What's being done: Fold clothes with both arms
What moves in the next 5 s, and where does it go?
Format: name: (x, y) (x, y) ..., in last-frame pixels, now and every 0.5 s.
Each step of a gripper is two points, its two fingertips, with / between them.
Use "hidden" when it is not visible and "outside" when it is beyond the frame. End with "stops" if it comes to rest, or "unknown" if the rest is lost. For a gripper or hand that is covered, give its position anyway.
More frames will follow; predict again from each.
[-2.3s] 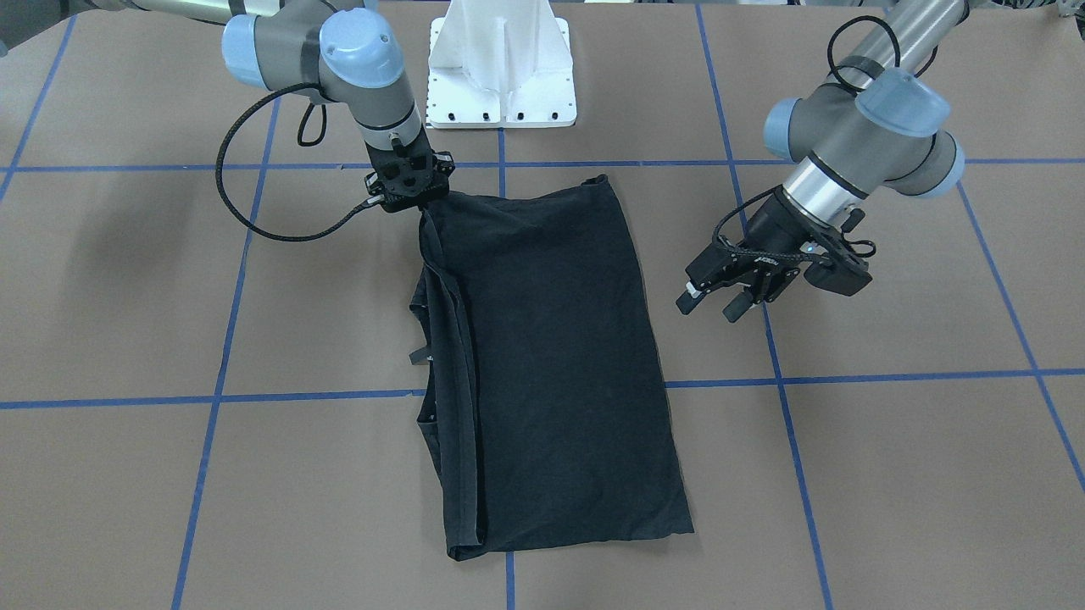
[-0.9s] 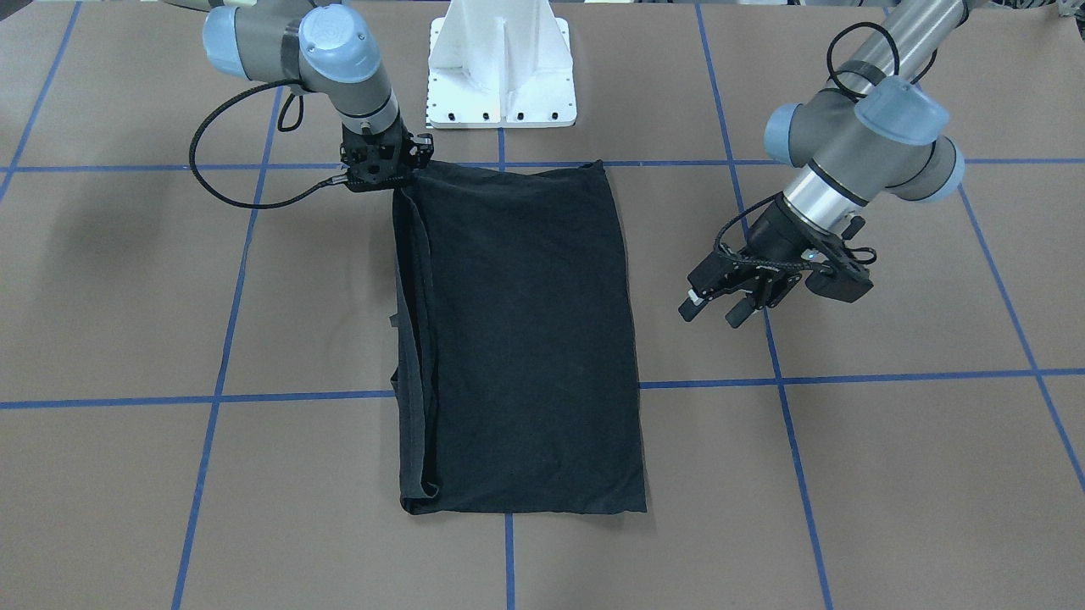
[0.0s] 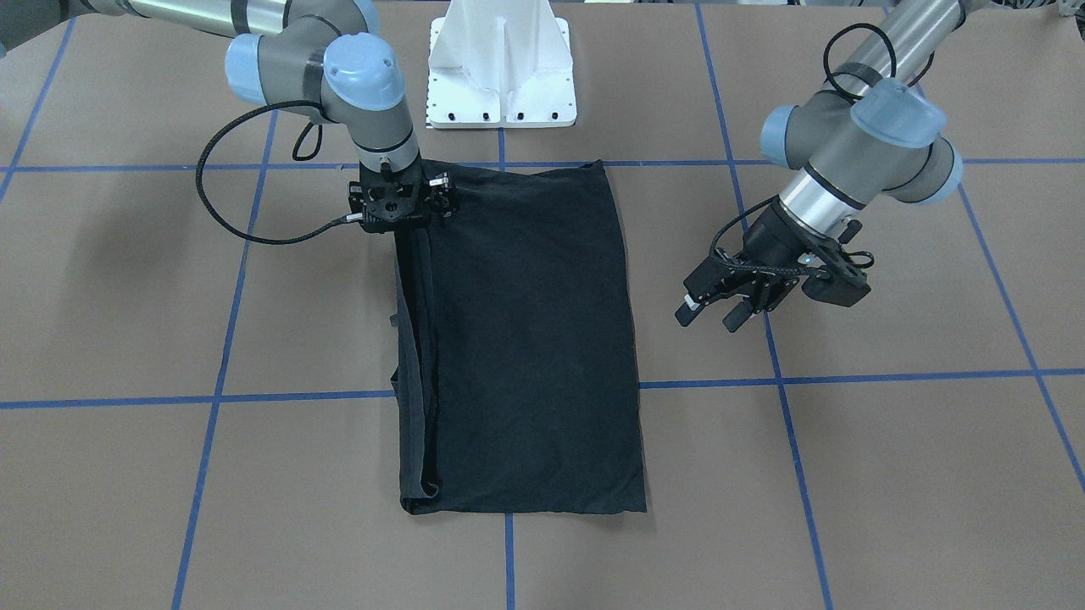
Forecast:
robot's right gripper: (440, 222)/(385, 228) (433, 231)/(378, 236) (429, 230)/(374, 235) (419, 237)/(363, 243) (400, 246)/(344, 252) (382, 255)/(325, 262) (404, 256)/(345, 266) (430, 277)/(371, 288) (420, 280)/(363, 289) (405, 286)/(347, 296) (372, 296)/(312, 307)

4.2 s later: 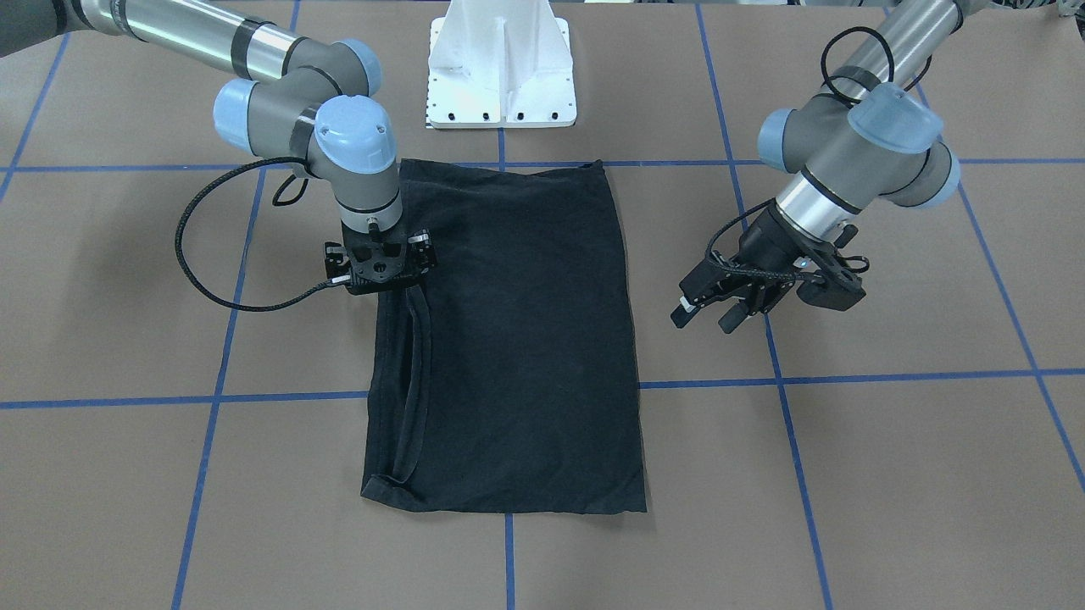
robot's right gripper: (416, 280)/(358, 289) (390, 293)/(331, 304) (371, 294)/(310, 305) (406, 302)/(344, 316) (428, 327)/(367, 341) (427, 332)/(367, 346) (426, 331)/(367, 345) (421, 334)/(362, 348) (401, 342)/(341, 356) (382, 346)/(321, 360) (384, 341)/(321, 357)

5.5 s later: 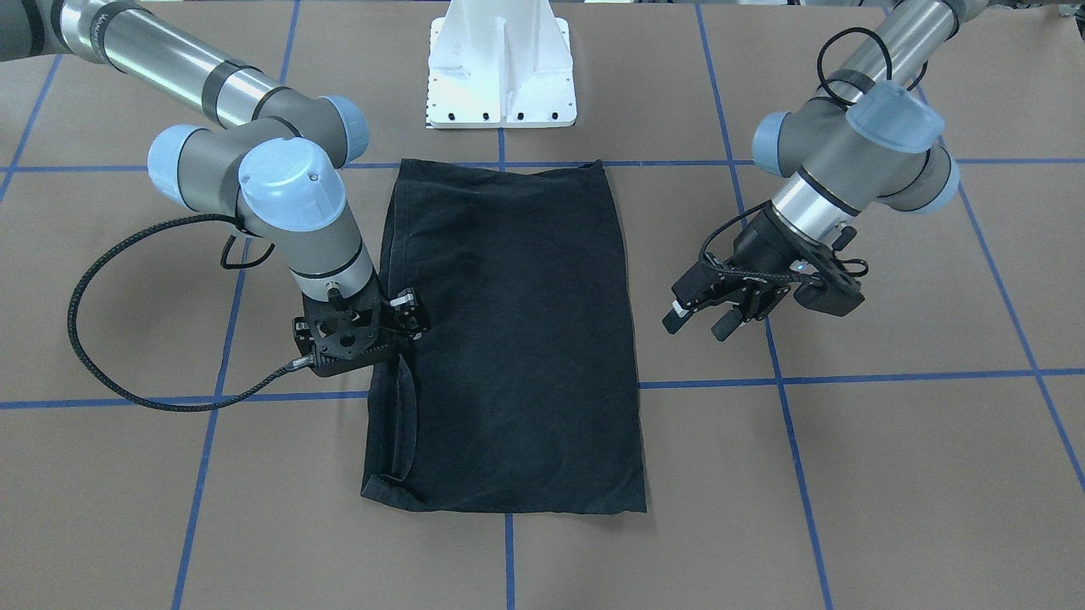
robot's left gripper: (714, 337)/(669, 329) (712, 326)/(667, 314) (709, 321)/(663, 307) (707, 319)/(661, 304) (704, 316)/(658, 300) stops
robot's right gripper: (410, 348)/(345, 366) (420, 378)/(358, 396) (430, 381)/(370, 399) (415, 389)/(354, 406) (360, 413)/(296, 432) (345, 428)/(277, 449) (401, 448)/(331, 471) (415, 453)/(348, 474) (399, 451)/(333, 471) (374, 455)/(307, 475) (371, 451)/(303, 471)

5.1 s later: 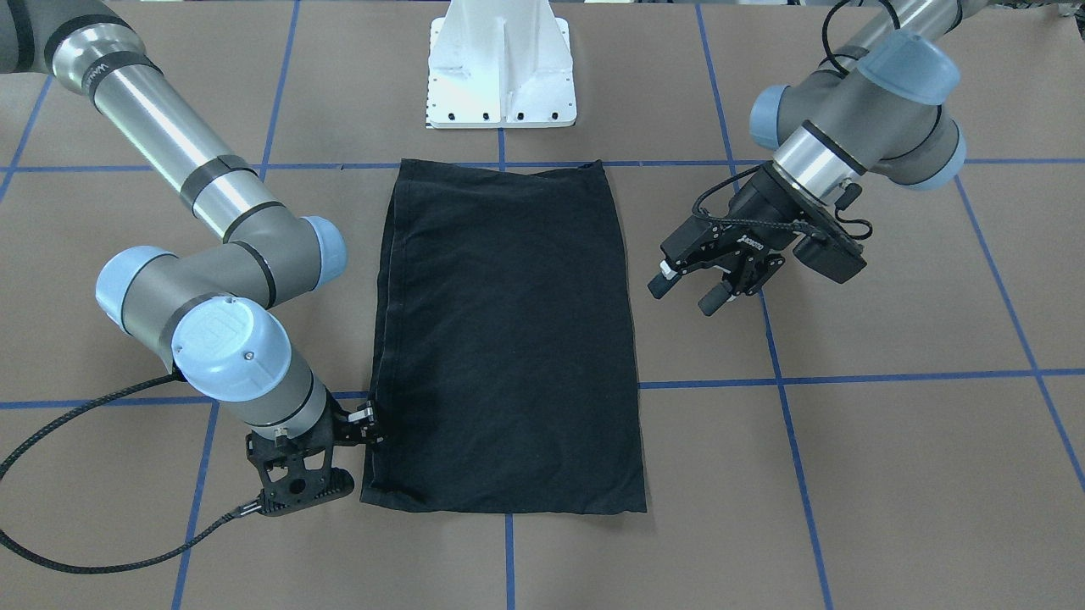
robot's left gripper: (701, 311)/(655, 295) (691, 271)/(650, 258) (623, 211)/(591, 201) (623, 195)/(589, 192) (605, 177)/(571, 176) (589, 175)/(569, 174) (580, 177)/(580, 177) (571, 159)/(570, 158) (563, 153)/(562, 153) stops
robot's right gripper: (373, 445)/(305, 465) (358, 373)/(292, 389) (335, 295)/(274, 307) (346, 257)/(287, 269) (351, 254)/(293, 266) (351, 254)/(293, 266) (354, 252)/(297, 263) (395, 234)/(340, 238) (435, 214)/(384, 212) (449, 199)/(399, 194) (448, 182)/(399, 176)

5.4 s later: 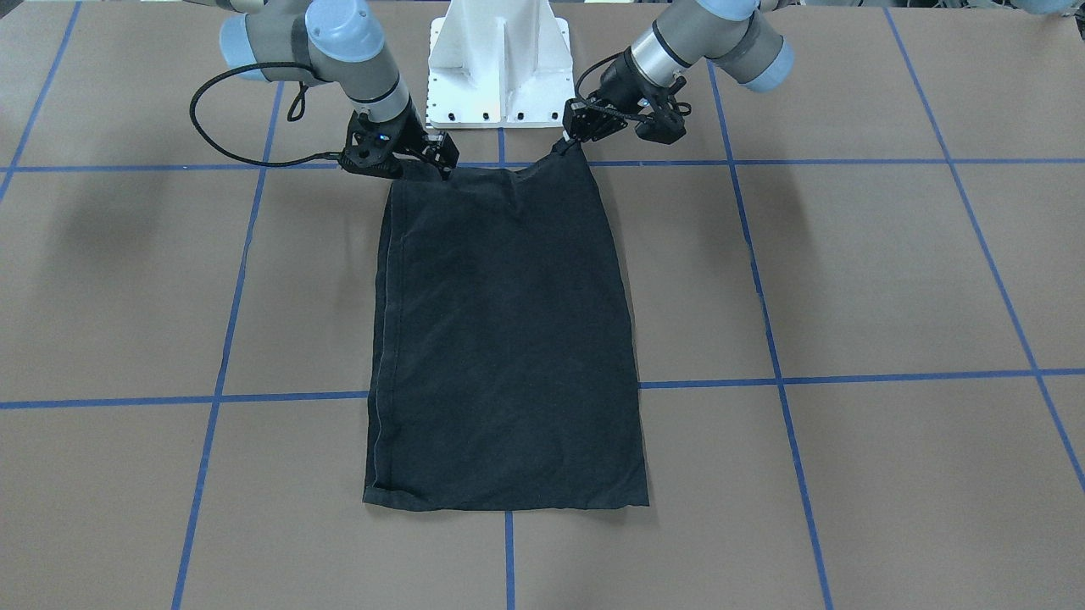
dark folded shirt: (505, 339) (505, 339) (505, 339) (505, 339) (505, 339) (505, 339) (505, 337) (501, 313) (494, 276) (495, 272) (494, 302)
robot's left gripper: (557, 153)/(557, 153) (557, 153)/(556, 153) (557, 152)/(556, 151) (556, 151)/(556, 151) (556, 151)/(556, 150) (556, 151)/(556, 150) (556, 148)/(555, 148) (560, 130)/(559, 130) (560, 107)/(559, 107) (554, 93)/(553, 93) (571, 189)/(570, 189)
robot's right gripper: (446, 176)/(397, 169) (441, 176)/(392, 169) (442, 173)/(394, 166) (438, 174)/(404, 169) (439, 174)/(406, 169) (430, 176)/(418, 174) (425, 175)/(423, 174) (424, 147)/(422, 147) (422, 95)/(420, 95) (406, 117)/(404, 117) (413, 189)/(411, 189)

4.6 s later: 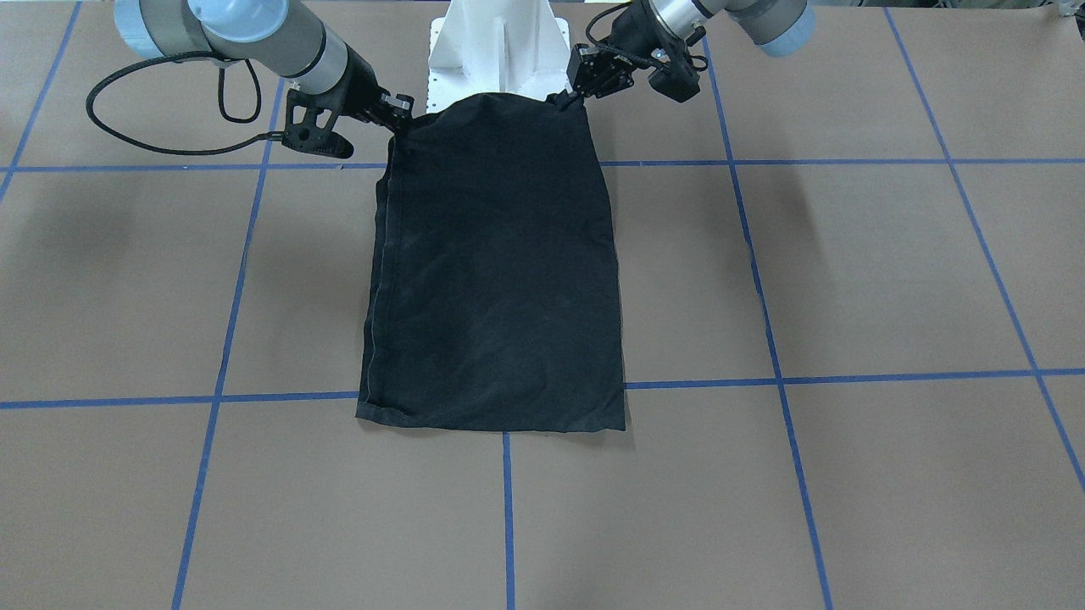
dark folded shirt: (495, 273) (494, 314) (497, 339) (502, 351) (508, 363) stops
robot's left gripper: (557, 108)/(556, 107) (580, 237)/(579, 237) (621, 348)/(620, 348) (614, 386)/(613, 386) (610, 418)/(608, 419) (620, 422)/(586, 432) (642, 419)/(600, 431) (739, 380)/(690, 382) (896, 358)/(829, 361) (1024, 360)/(943, 359) (1054, 345)/(976, 348)
robot's right gripper: (405, 130)/(403, 129) (410, 218)/(408, 218) (393, 314)/(391, 314) (400, 364)/(398, 363) (403, 383)/(400, 383) (411, 399)/(373, 384) (412, 408)/(353, 388) (307, 416)/(241, 398) (145, 388)/(64, 378) outside outside

